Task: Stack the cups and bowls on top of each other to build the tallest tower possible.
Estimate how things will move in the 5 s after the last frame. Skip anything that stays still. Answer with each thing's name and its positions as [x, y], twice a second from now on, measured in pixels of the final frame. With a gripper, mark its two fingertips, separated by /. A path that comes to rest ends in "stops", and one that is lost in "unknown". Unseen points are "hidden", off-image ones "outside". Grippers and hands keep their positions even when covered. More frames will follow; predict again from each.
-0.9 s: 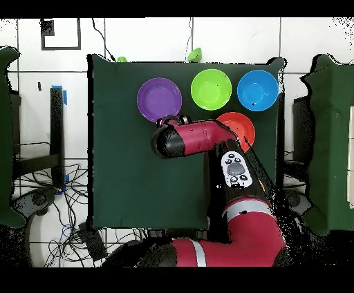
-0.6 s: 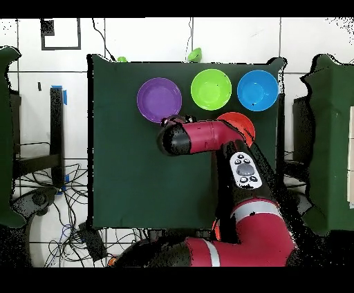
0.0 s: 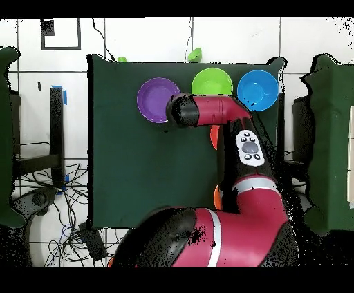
purple bowl: [159, 100] [159, 100] [159, 100] [159, 100] [159, 100] [158, 101] [156, 100] [155, 100] [154, 96] [151, 100] [144, 103]
green bowl: [212, 88] [216, 95] stops
gripper: [182, 98]/[192, 98] [174, 86]/[184, 87] [172, 88]/[182, 89] [175, 89]/[185, 89] [174, 94]/[184, 95] [168, 102]/[178, 103] [172, 101]/[174, 101] [172, 99]/[174, 100] [171, 98]/[171, 98] [172, 103]/[172, 103] [162, 102]/[162, 102]

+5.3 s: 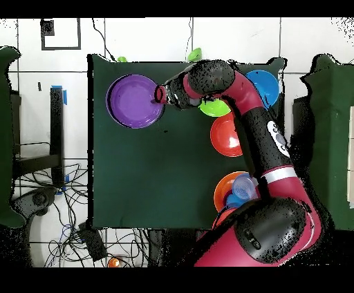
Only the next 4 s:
purple bowl: [136, 102] [134, 102] [135, 104] [144, 104] [167, 115] [181, 124] [191, 131] stops
gripper: [153, 101]/[153, 101] [152, 102]/[152, 102] [154, 103]/[154, 103] [167, 104]/[167, 104] [201, 119]/[201, 119] [218, 122]/[218, 122] [206, 127]/[215, 123] [202, 126]/[210, 122] [200, 120]/[208, 116]

